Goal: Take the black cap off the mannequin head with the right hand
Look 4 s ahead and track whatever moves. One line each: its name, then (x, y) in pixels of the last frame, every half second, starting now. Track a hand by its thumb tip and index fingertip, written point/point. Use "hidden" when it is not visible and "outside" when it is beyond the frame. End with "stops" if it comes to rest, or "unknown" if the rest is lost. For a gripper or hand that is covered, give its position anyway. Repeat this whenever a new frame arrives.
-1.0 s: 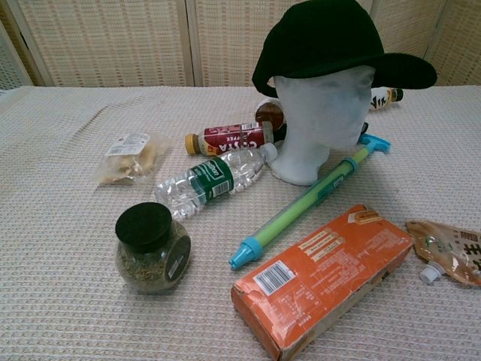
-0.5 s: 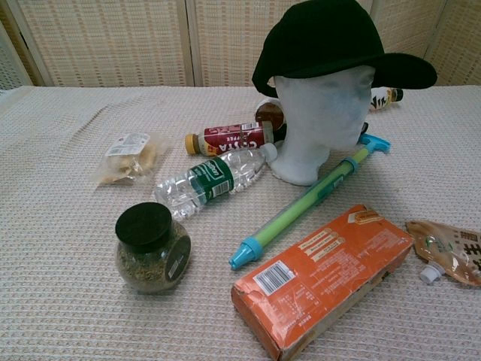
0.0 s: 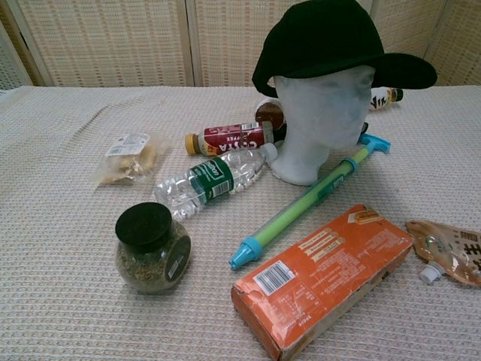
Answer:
black baseball cap: (337, 47) (337, 47) (336, 44) (342, 37) (362, 30) (399, 43) (428, 85) (430, 118) (430, 141)
black five-fingered robot hand: outside (449, 94)/(431, 26) (401, 91)/(391, 48) (401, 75)/(395, 42) outside outside outside (469, 98)/(453, 76) (463, 107)/(442, 83)

